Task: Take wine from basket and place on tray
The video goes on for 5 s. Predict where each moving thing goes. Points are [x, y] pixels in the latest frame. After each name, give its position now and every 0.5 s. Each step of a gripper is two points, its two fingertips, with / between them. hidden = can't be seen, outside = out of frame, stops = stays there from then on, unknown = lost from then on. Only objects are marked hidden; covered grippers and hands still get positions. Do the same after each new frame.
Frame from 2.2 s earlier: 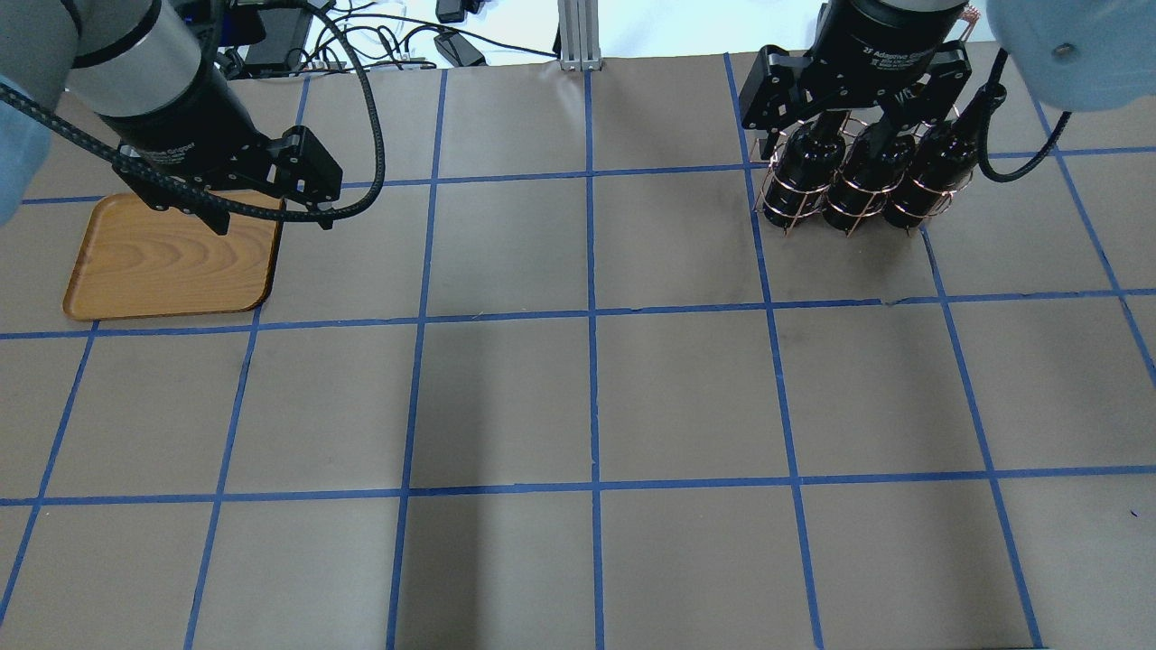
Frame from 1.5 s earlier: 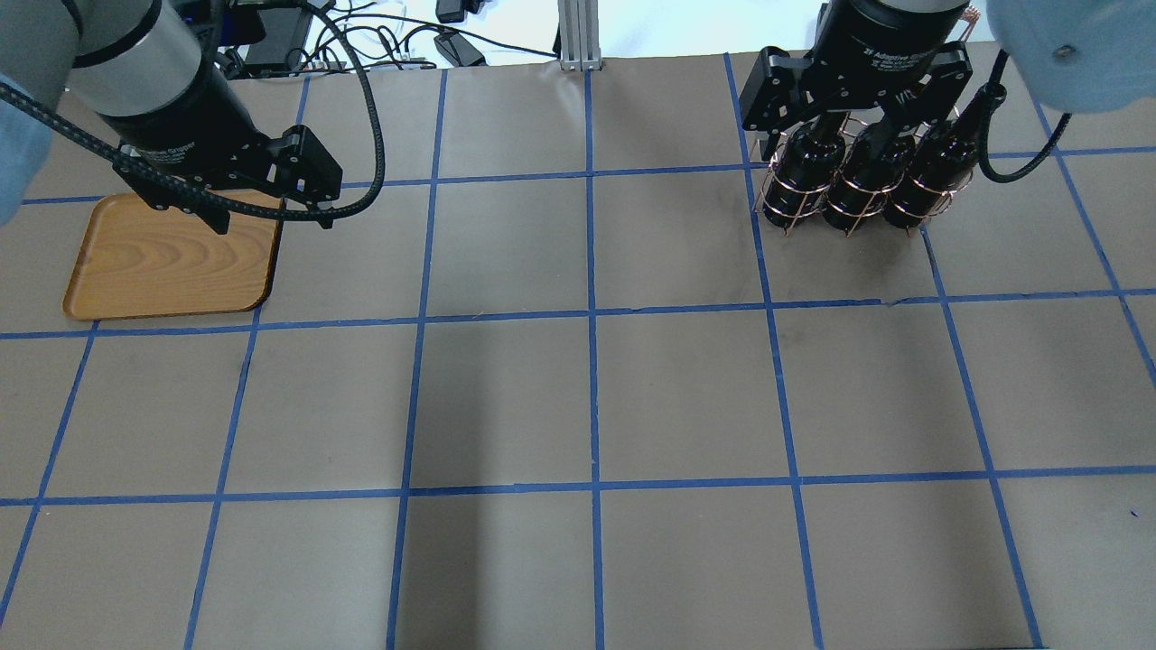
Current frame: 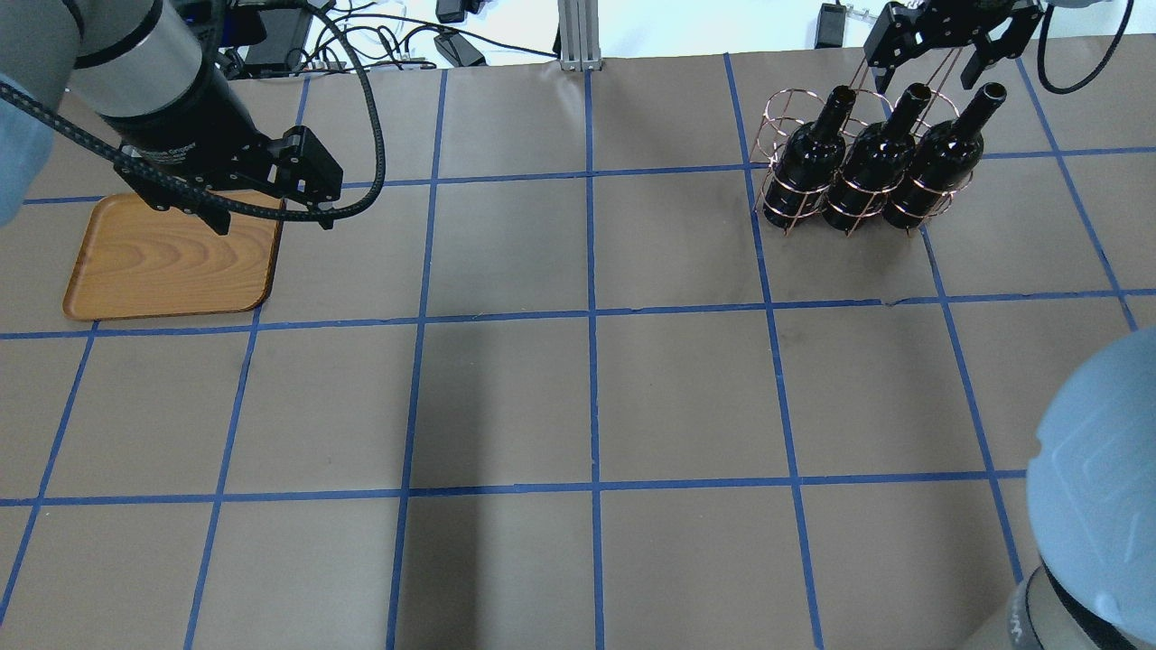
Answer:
dark wine bottle: [874, 164] [874, 164] [874, 164] [891, 138] [910, 113] [876, 202] [769, 261] [659, 318] [565, 367] hidden hidden
robot's left gripper: [230, 225]/[326, 219] [229, 224]/[325, 219] [229, 225]/[325, 219] [229, 225]/[325, 219] [228, 223]/[324, 216] [224, 219]/[320, 213] [207, 219]/[303, 212] [183, 215]/[279, 205] [144, 207]/[239, 201] stops
robot's right gripper: [893, 85]/[975, 81] [885, 115]/[956, 111] [902, 123]/[932, 121] [915, 95]/[943, 93] [958, 55]/[993, 53] [909, 147]/[945, 147] [755, 264]/[789, 267] [620, 322]/[650, 331] [545, 352]/[571, 364] [537, 357]/[562, 369] [524, 352]/[577, 377]

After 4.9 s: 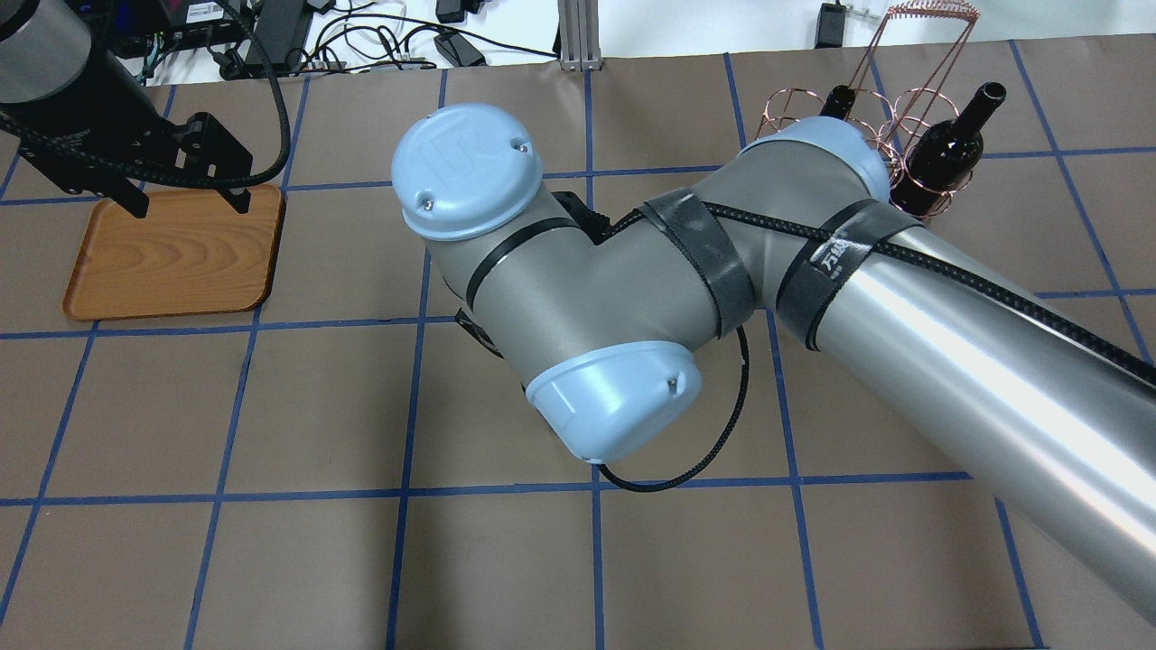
dark wine bottle: hidden hidden [558, 381] [558, 381] [558, 381] [558, 381] [558, 381] [558, 381] [553, 384] [499, 337] [360, 254]
robot's left gripper: [147, 209]/[242, 205] [148, 212]/[243, 208] [170, 218]/[263, 213] [288, 234]/[382, 230] [415, 292]/[508, 293] [485, 325]/[572, 329] [518, 338]/[593, 343] [530, 342]/[583, 348] [534, 353]/[563, 356] [478, 299]/[508, 303] [296, 189]/[325, 192]
robot's right gripper: [528, 354]/[574, 376] [513, 330]/[590, 362] [613, 244]/[704, 263] [734, 182]/[837, 193] [742, 156]/[853, 157] [740, 146]/[850, 137] [741, 150]/[848, 140] [745, 151]/[852, 142] [748, 152]/[856, 142] [752, 163]/[860, 154] [755, 167]/[863, 158]

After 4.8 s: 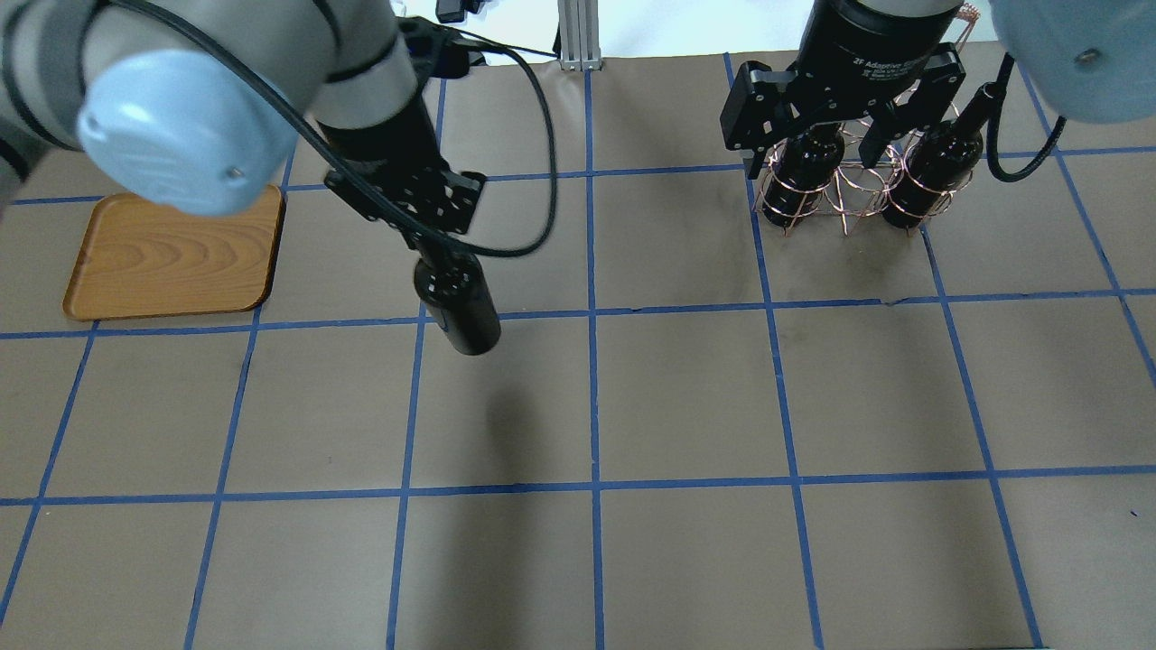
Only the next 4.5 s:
dark wine bottle: [455, 292] [269, 216] [193, 181] [150, 182] [127, 204] stops
robot's left gripper: [396, 230]/[426, 234] [202, 161]/[230, 163] [107, 120]/[133, 121] [54, 136]/[79, 137] [46, 154]/[70, 155] [42, 153]/[72, 154] outside/[60, 128] [75, 133]/[167, 129] [195, 161]/[294, 156] [220, 181]/[320, 178]

